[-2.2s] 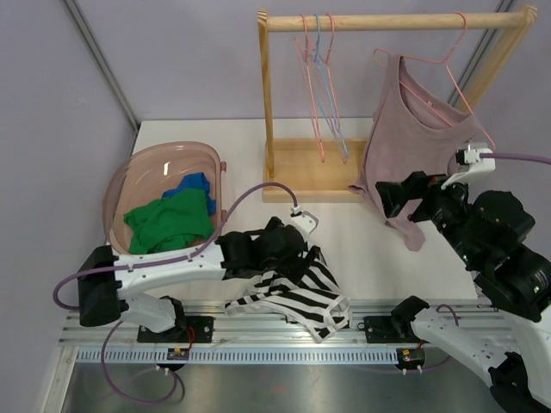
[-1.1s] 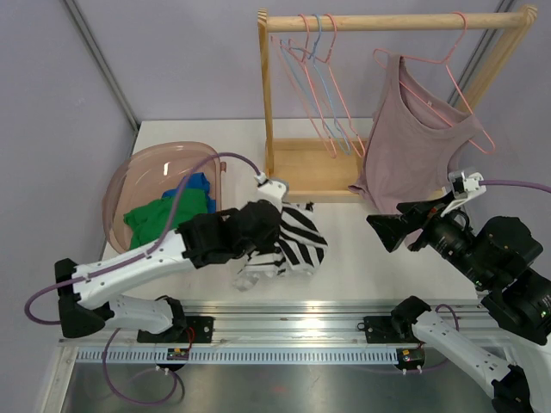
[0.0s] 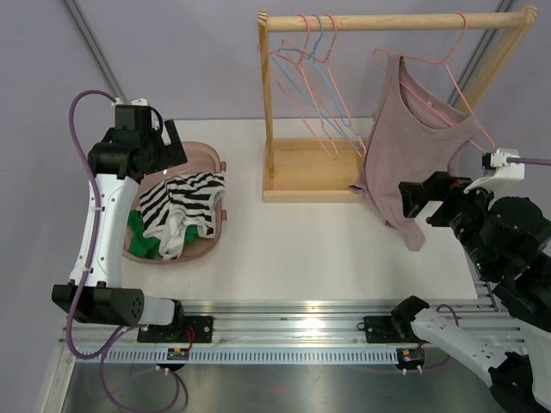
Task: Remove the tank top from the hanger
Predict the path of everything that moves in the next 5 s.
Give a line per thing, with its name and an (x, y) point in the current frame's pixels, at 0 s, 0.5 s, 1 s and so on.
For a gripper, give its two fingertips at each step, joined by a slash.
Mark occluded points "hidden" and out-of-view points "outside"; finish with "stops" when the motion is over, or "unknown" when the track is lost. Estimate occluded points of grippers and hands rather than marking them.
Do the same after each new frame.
mauve tank top: (410, 151) (410, 151) (410, 151) (409, 151) (400, 152) (394, 150) (391, 161) (386, 201) (363, 227) (344, 240) (340, 248)
pink wire hanger: (441, 86) (441, 86) (441, 86) (440, 85) (425, 88) (416, 87) (414, 109) (402, 182) (378, 230) (363, 237) (363, 232)
robot's left gripper: (147, 168)/(180, 158) (173, 180)/(206, 178) (199, 220)/(228, 226) (203, 222)/(230, 230) (206, 221)/(232, 231) (207, 222)/(234, 231) (207, 221)/(233, 230) (203, 198)/(231, 207) (227, 189)/(257, 202) (266, 197)/(295, 216) (290, 201)/(295, 204)
robot's right gripper: (402, 182)/(441, 185) (413, 149)/(459, 155) (433, 100)/(482, 103) (425, 100)/(463, 95) (415, 101)/(425, 99) (413, 101)/(413, 101) (423, 93)/(423, 93) (415, 181)/(415, 181) (372, 251)/(372, 251) (360, 249)/(360, 249) (358, 246)/(358, 246)

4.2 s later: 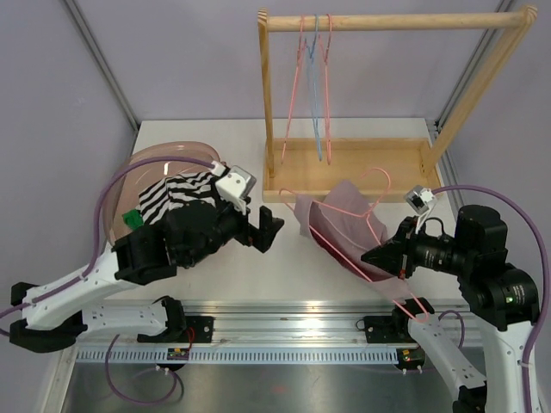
mauve tank top: (346, 236) (342, 244) (335, 249) (320, 246) (319, 266) (314, 274) (308, 276) stops
pink wire hanger: (362, 239) (363, 235) (360, 232) (348, 234) (342, 197) (373, 160) (400, 129) (382, 97) (364, 77) (351, 85) (342, 88)
robot's left gripper: (251, 199)/(282, 219) (274, 197)/(297, 211) (288, 198)/(288, 198) (224, 180)/(224, 180) (251, 203)/(251, 203) (291, 256)/(291, 256) (248, 232)/(272, 245) (210, 231)/(242, 245) (205, 234)/(237, 248) (205, 235)/(237, 249) (214, 234)/(246, 248)
robot's right gripper: (363, 255)/(363, 255) (359, 247)/(359, 247) (359, 246)/(359, 246) (356, 253)/(356, 253) (352, 239)/(352, 239) (365, 183)/(365, 183) (385, 152)/(385, 152) (383, 104)/(383, 104) (350, 86)/(350, 86) (339, 98)/(342, 98) (340, 93)/(378, 94)

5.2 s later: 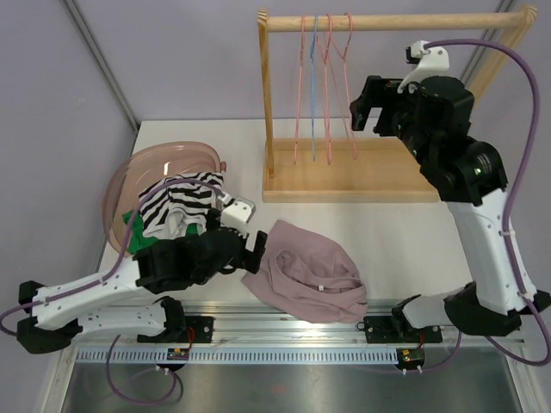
mauve tank top: (308, 276) (308, 276) (310, 276) (306, 274) (283, 246) (227, 201) (176, 178) (175, 189) (181, 200) stops
robot's left gripper: (233, 233)/(264, 248) (290, 258)/(315, 279) (304, 278)/(326, 299) (317, 289)/(317, 289) (277, 247)/(277, 247) (208, 193)/(208, 193) (153, 159)/(153, 158) (138, 165)/(173, 156) (128, 181)/(167, 173) (135, 217)/(171, 212) (141, 235)/(176, 232)
robot's right gripper: (354, 105)/(394, 105) (378, 189)/(412, 183) (368, 220)/(396, 209) (370, 228)/(396, 214) (373, 229)/(399, 215) (379, 221)/(407, 205) (374, 217)/(402, 201) (376, 211)/(407, 198) (384, 199)/(421, 196) (390, 202)/(428, 202) (395, 219)/(432, 220)

